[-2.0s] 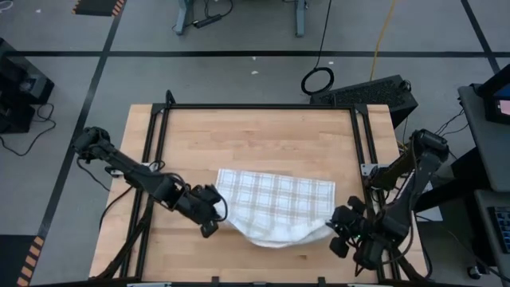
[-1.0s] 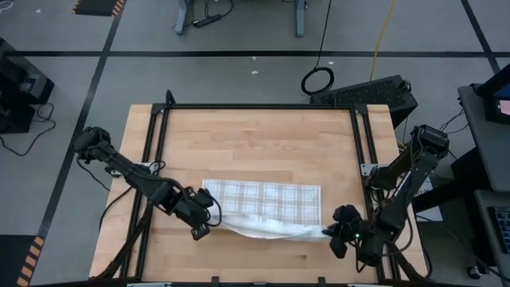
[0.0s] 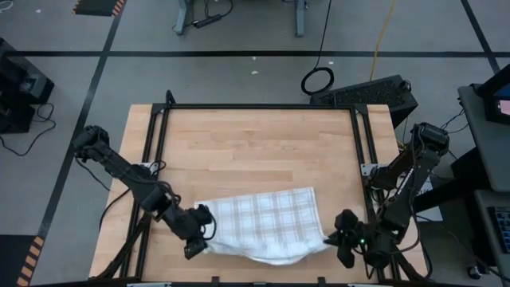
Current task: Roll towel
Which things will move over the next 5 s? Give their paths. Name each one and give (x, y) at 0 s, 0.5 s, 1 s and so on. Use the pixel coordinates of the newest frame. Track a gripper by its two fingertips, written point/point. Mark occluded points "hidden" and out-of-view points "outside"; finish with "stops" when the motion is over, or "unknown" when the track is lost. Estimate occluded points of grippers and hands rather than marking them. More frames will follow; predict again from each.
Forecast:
white plaid towel: (263, 226) (261, 218) (258, 215) (257, 213) (256, 212) (255, 213) (254, 212) stops
robot's left gripper: (207, 244)/(207, 245) (205, 218)/(205, 219) (198, 225)/(199, 226) (200, 226)/(201, 226) (201, 234)/(201, 234) (199, 231)/(199, 232) (201, 227)/(202, 228) (201, 222)/(202, 222) (201, 218)/(201, 218) stops
robot's right gripper: (325, 240)/(325, 240) (318, 213)/(318, 213) (311, 194)/(311, 194) (307, 184)/(307, 184) (304, 189)/(304, 189) (303, 189)/(303, 189) (302, 186)/(302, 186) (300, 182)/(304, 180) (316, 177)/(323, 172) (307, 191)/(312, 188) (305, 189)/(307, 184)

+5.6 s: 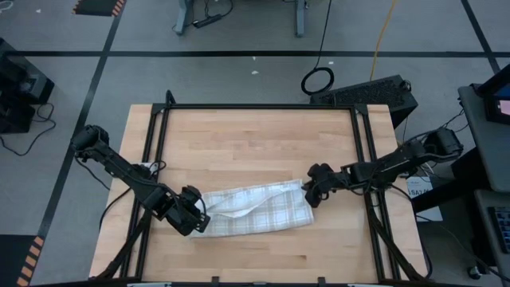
white plaid towel: (251, 209) (250, 208) (249, 208) (249, 208) (248, 207) (248, 200) (247, 193) (246, 192) (247, 193) (250, 197) (254, 200)
robot's left gripper: (200, 216)/(201, 217) (203, 219)/(204, 220) (196, 213)/(197, 214) (197, 212)/(197, 213) (198, 212)/(199, 213) (199, 205)/(200, 206) (198, 203)/(199, 203) (200, 197)/(201, 197) (195, 196)/(196, 197) (195, 196)/(196, 196) (202, 204)/(203, 205)
robot's right gripper: (301, 188)/(302, 187) (298, 184)/(298, 184) (300, 189)/(300, 189) (302, 191)/(303, 189) (297, 189)/(297, 189) (300, 180)/(300, 180) (298, 169)/(299, 168) (299, 178)/(302, 176) (286, 188)/(288, 187) (262, 193)/(262, 193) (279, 204)/(279, 204)

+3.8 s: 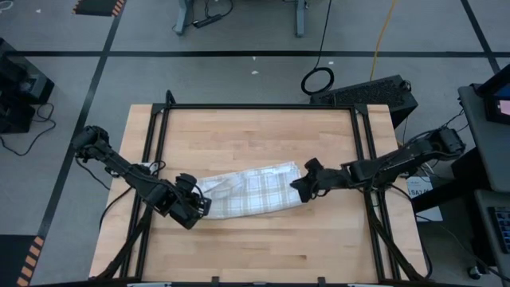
white plaid towel: (245, 192) (249, 195) (252, 199) (255, 201) (257, 201) (255, 202) stops
robot's left gripper: (198, 198)/(199, 199) (195, 196)/(196, 196) (196, 199)/(197, 199) (209, 206)/(210, 207) (209, 204)/(210, 204) (195, 200)/(203, 202) (183, 193)/(193, 195) (195, 188)/(201, 191) (203, 189)/(208, 195) (204, 192)/(206, 194) (196, 193)/(196, 193)
robot's right gripper: (290, 185)/(292, 183) (272, 189)/(272, 189) (267, 199)/(267, 199) (296, 206)/(296, 206) (296, 200)/(296, 200) (299, 203)/(299, 203) (301, 209)/(301, 209) stops

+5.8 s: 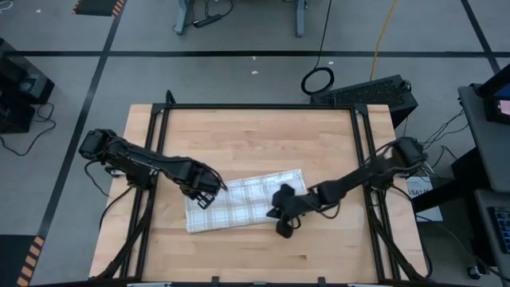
robot's left gripper: (194, 192)/(194, 192) (190, 192)/(190, 192) (181, 189)/(184, 192) (194, 205)/(197, 208) (199, 209)/(202, 212) (196, 212)/(196, 213) (219, 192)/(219, 192) (233, 178)/(233, 178) (215, 213)/(215, 214) (216, 214)/(216, 214) (223, 209)/(223, 210)
robot's right gripper: (266, 214)/(266, 214) (263, 215)/(263, 215) (264, 214)/(264, 214) (280, 204)/(280, 204) (279, 195)/(279, 195) (275, 192)/(275, 192) (275, 180)/(275, 180) (276, 170)/(276, 170) (262, 199)/(262, 199) (270, 196)/(270, 196) (291, 182)/(291, 182)

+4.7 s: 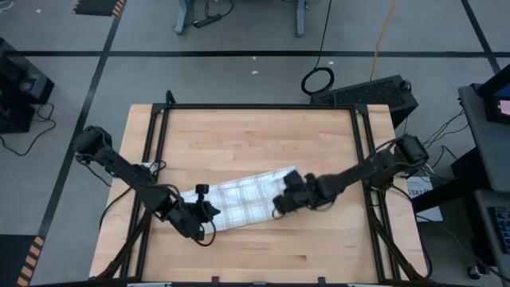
white plaid towel: (242, 201) (243, 200) (247, 191) (247, 187) (248, 186) (245, 177) (246, 172) (247, 173) (250, 175) (258, 177) (259, 180)
robot's left gripper: (221, 211)/(221, 212) (223, 209)/(223, 210) (226, 203)/(226, 204) (228, 199)/(228, 199) (230, 198)/(230, 199) (231, 195)/(231, 195) (213, 185)/(213, 185) (206, 192)/(206, 193) (213, 205)/(214, 206) (234, 219)/(234, 219) (231, 229)/(231, 229)
robot's right gripper: (284, 190)/(284, 190) (291, 178)/(291, 178) (284, 151)/(284, 151) (285, 160)/(285, 160) (289, 164)/(289, 164) (276, 139)/(276, 139) (275, 153)/(275, 153) (269, 183)/(269, 183) (273, 207)/(273, 207) (276, 217)/(276, 217) (283, 227)/(283, 227)

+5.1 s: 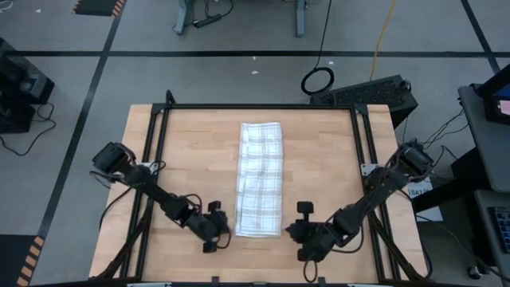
robot's left gripper: (228, 233)/(228, 233) (235, 238)/(233, 243) (245, 226)/(240, 236) (240, 233)/(234, 243) (234, 233)/(226, 240) (243, 227)/(231, 234) (246, 225)/(234, 230) (245, 227)/(238, 230) (245, 229)/(244, 229) stops
robot's right gripper: (286, 229)/(286, 229) (290, 234)/(289, 232) (288, 237)/(286, 228) (282, 239)/(279, 229) (285, 242)/(280, 231) (284, 240)/(279, 227) (283, 239)/(279, 227) (283, 239)/(279, 227) (285, 238)/(280, 226) (282, 235)/(278, 226) (278, 230)/(278, 228)

